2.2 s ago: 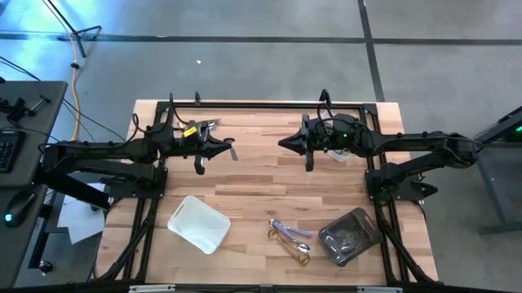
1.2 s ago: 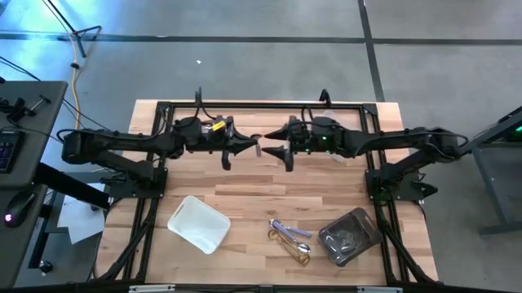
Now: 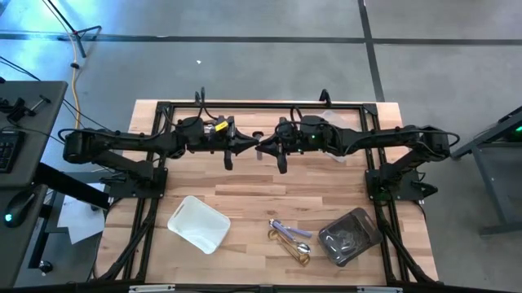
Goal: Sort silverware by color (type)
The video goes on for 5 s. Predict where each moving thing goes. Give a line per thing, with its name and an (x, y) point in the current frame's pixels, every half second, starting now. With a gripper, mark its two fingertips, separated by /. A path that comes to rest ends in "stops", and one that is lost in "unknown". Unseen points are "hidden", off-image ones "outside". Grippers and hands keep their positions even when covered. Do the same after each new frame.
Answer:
purple-handled spoon: (259, 145) (277, 143) (298, 143) (297, 144) (297, 145) (298, 155) (325, 212) (343, 233) hidden hidden hidden
robot's left gripper: (259, 142)/(259, 142) (241, 138)/(241, 143) (238, 142)/(238, 146) (238, 146)/(238, 147) stops
robot's right gripper: (256, 147)/(257, 145) (276, 145)/(276, 144) (295, 145)/(295, 144) (294, 145)/(294, 145) (294, 146)/(294, 146) (295, 157)/(295, 156) (324, 215)/(324, 214) (352, 233)/(351, 232) (350, 233)/(349, 232) (346, 234)/(346, 233) (345, 236)/(345, 231)

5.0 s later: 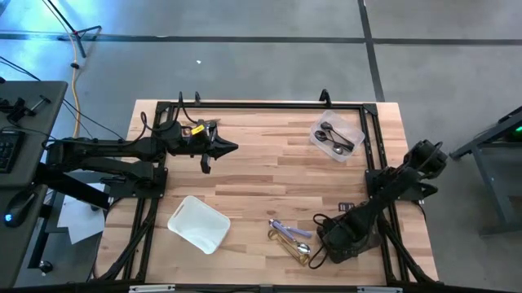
robot's left gripper: (239, 147)/(239, 147) (239, 147)/(239, 147) (239, 147)/(239, 147) (239, 147)/(239, 147) (239, 147)/(239, 147) (239, 146)/(239, 146) (239, 146)/(239, 146) (239, 144)/(239, 144) (239, 144)/(239, 144) (239, 136)/(239, 136) (213, 115)/(218, 119)
robot's right gripper: (345, 236)/(345, 231) (345, 240)/(345, 232) (343, 240)/(341, 231) (295, 187)/(297, 179) (269, 157)/(270, 150) (268, 152)/(268, 148) stops

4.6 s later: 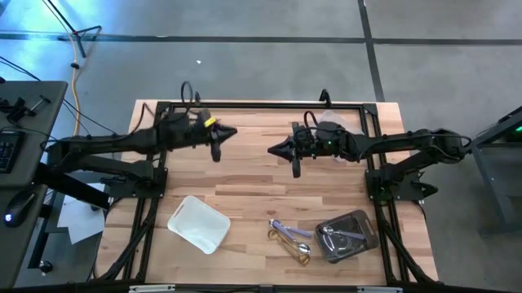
purple-handled spoon: hidden (201, 131) (201, 131) (201, 131) (201, 132) (202, 134) (217, 141) (241, 151) stops
robot's left gripper: (237, 129)/(237, 130) (209, 119)/(214, 123) (200, 125)/(206, 129) (200, 127)/(205, 131) (203, 129)/(207, 134) (204, 134)/(204, 135) (219, 126)/(219, 126) (243, 148)/(243, 148) stops

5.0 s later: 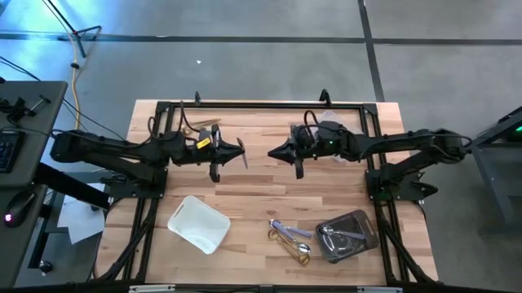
purple-handled spoon: (243, 153) (257, 152) (260, 150) (262, 149) (266, 150) (268, 151) (273, 150) (284, 150) (293, 151) stops
robot's left gripper: (245, 150)/(245, 150) (261, 149)/(261, 149) (262, 145)/(262, 145) (266, 145)/(266, 145) (271, 146)/(271, 146) (271, 146)/(271, 147) (270, 148)/(270, 153) (252, 146)/(252, 154) (247, 151)/(247, 158) stops
robot's right gripper: (268, 154)/(268, 154) (260, 155)/(261, 145) (260, 162)/(260, 151) (259, 158)/(260, 147) (260, 158)/(260, 149) (260, 154)/(260, 152) (261, 153)/(261, 151) (280, 152)/(280, 150) (288, 155)/(288, 153) stops

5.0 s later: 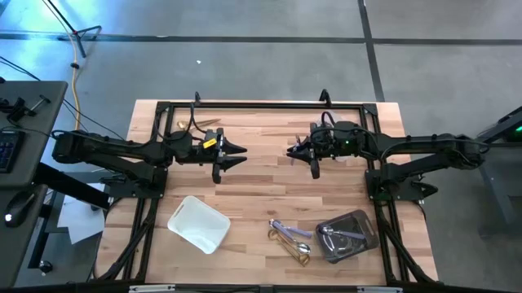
purple-handled spoon: (295, 150) (295, 150) (295, 150) (295, 150) (295, 150) (295, 151) (300, 162) (321, 203) hidden hidden hidden
robot's right gripper: (287, 153)/(287, 151) (287, 153)/(287, 151) (287, 153)/(287, 151) (287, 153)/(287, 151) (287, 153)/(287, 151) (287, 151)/(287, 150) (289, 164)/(288, 162) (324, 225)/(324, 223) (345, 244)/(345, 242) (344, 244)/(344, 242) (339, 242)/(339, 239)

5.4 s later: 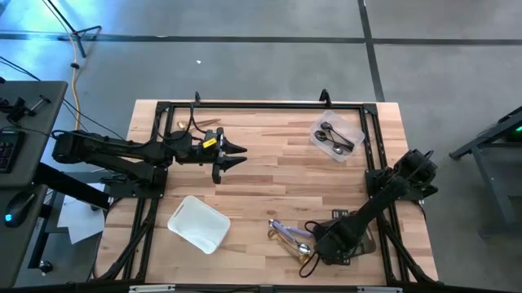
robot's right gripper: (339, 242)/(339, 239) (339, 243)/(339, 238) (339, 248)/(339, 238) (352, 235)/(350, 224) (315, 188)/(319, 179) (279, 163)/(281, 154) (277, 154)/(279, 144) (277, 153)/(279, 143) (278, 150)/(278, 146) (278, 153)/(278, 152) (278, 153)/(278, 153)

